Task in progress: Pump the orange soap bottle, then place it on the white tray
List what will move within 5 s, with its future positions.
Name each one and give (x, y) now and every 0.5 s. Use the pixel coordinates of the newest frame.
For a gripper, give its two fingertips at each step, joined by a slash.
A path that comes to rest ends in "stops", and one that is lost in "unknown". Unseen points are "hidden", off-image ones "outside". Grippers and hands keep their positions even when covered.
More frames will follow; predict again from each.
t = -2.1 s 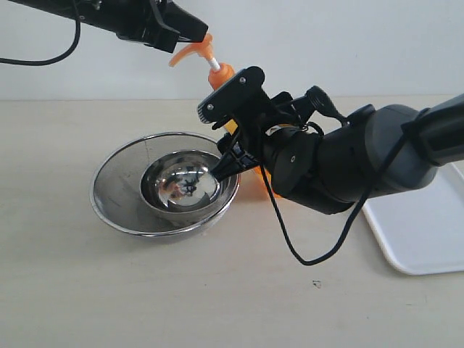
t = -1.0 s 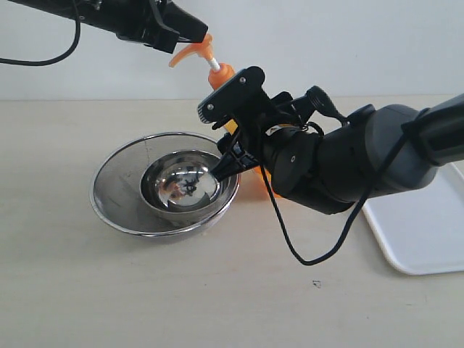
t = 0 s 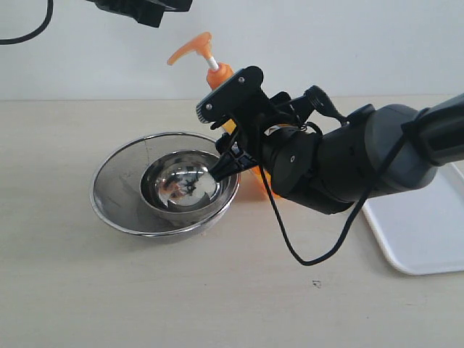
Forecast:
robot's left gripper: outside/(196, 0) (200, 21)/(202, 23) (201, 24)/(203, 25) (205, 30)/(207, 32) (207, 32)/(209, 34) (210, 36)/(212, 38) (210, 36)/(212, 38) (210, 36)/(212, 38) (210, 37)/(212, 39) (208, 37)/(210, 39) (203, 39)/(205, 40)

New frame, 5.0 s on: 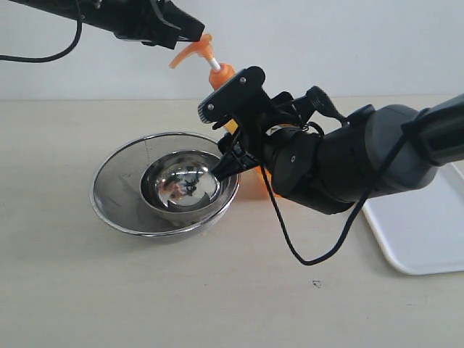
orange soap pump bottle: (247, 128) (249, 128) (248, 128) (249, 126) (258, 121) (267, 116) (304, 93) (348, 65) (389, 49) (395, 54) (412, 65)
robot's left gripper: (203, 39)/(205, 40) (205, 43)/(207, 45) (200, 32)/(202, 33) outside outside outside outside stops
robot's right gripper: (229, 136)/(264, 109) (231, 135)/(267, 108) (231, 135)/(267, 108) (228, 136)/(263, 109) (231, 133)/(269, 109) (242, 122)/(285, 110) (253, 77)/(302, 66) (315, 48)/(374, 34) (363, 41)/(430, 28) (368, 46)/(433, 32) (379, 63)/(436, 48)

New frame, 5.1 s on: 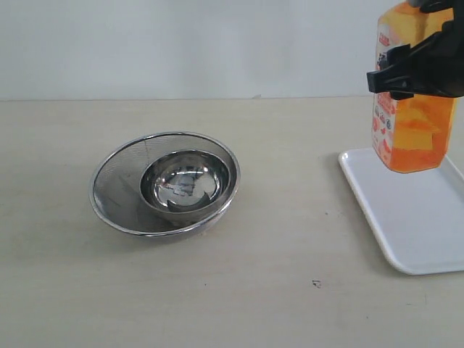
orange soap pump bottle: (415, 67) (413, 67) (418, 88) (406, 112) (392, 119) (391, 115) (386, 118) (366, 121) (354, 122) (349, 123) (336, 123)
white rectangular tray: (428, 208) (428, 208) (428, 208) (428, 208) (428, 208) (428, 208) (428, 208) (412, 209) (400, 210) (393, 210) (381, 210)
robot's right gripper: (388, 63)/(444, 49) (384, 62)/(439, 48) (390, 81)/(445, 68) (376, 111)/(425, 96) (366, 120)/(412, 105) (365, 121)/(411, 105) (363, 123)/(408, 107) (349, 123)/(393, 108) (328, 126)/(372, 110) (322, 127)/(365, 112) (316, 127)/(360, 113)

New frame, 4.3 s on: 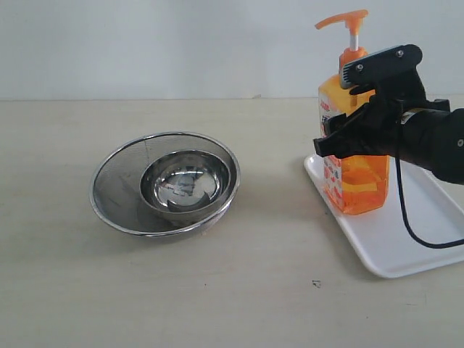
orange soap pump bottle: (354, 123) (341, 123) (329, 124) (325, 124) (327, 123) (327, 124) (326, 126) stops
white rectangular tray: (398, 210) (386, 210) (374, 211) (368, 211) (365, 212) (365, 212) (363, 212) stops
robot's right gripper: (328, 125)/(372, 111) (317, 128)/(360, 113) (304, 130)/(347, 115) (289, 132)/(332, 116) (304, 132)/(347, 114) (303, 134)/(346, 116) (297, 145)/(347, 122) (291, 137)/(355, 107) (281, 127)/(351, 91) (335, 121)/(407, 59) (375, 138)/(449, 103)

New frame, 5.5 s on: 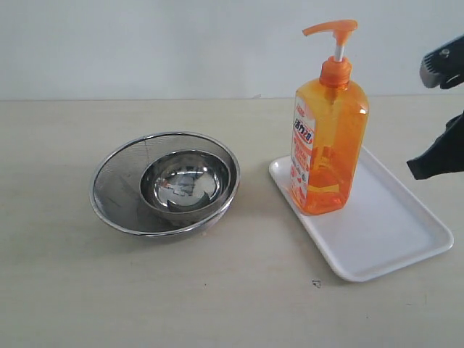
orange soap pump bottle: (329, 128) (329, 128) (329, 128) (328, 129) (327, 129) (322, 130) (319, 130) (317, 131) stops
white rectangular tray: (361, 212) (361, 212) (361, 212) (360, 213) (359, 214) (353, 216) (350, 218) (348, 219) (344, 221) stops
robot's right gripper: (438, 143)/(438, 143) outside (448, 206)/(448, 206) (444, 223)/(444, 223) (444, 232)/(444, 232) (429, 234)/(429, 234) (428, 239)/(428, 239) (424, 246)/(424, 246) (420, 247)/(420, 247) (439, 240)/(439, 240) (446, 128)/(446, 128)

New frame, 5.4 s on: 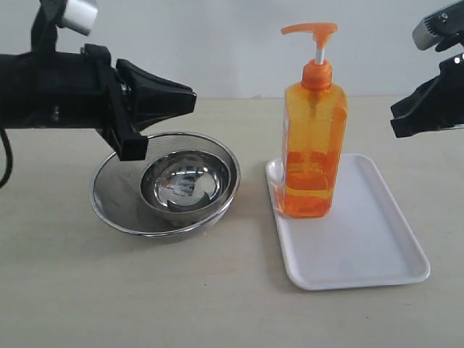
robot's left gripper: (193, 99)/(195, 102) (223, 134)/(224, 136) (280, 146)/(281, 149) (272, 138)/(273, 140) (281, 140)/(283, 143) (284, 141)/(285, 143) (271, 122)/(273, 124) (245, 119)/(247, 121) (161, 53)/(163, 56) (68, 60)/(72, 63) outside
robot's right gripper: (398, 109)/(398, 109) (369, 118)/(369, 118) (366, 112)/(366, 112) (356, 112)/(356, 112) (355, 110)/(355, 110) (355, 107)/(355, 107) (375, 104)/(375, 104) (380, 103)/(380, 103) (420, 56)/(420, 56) (444, 42)/(444, 42) (461, 39)/(461, 39)

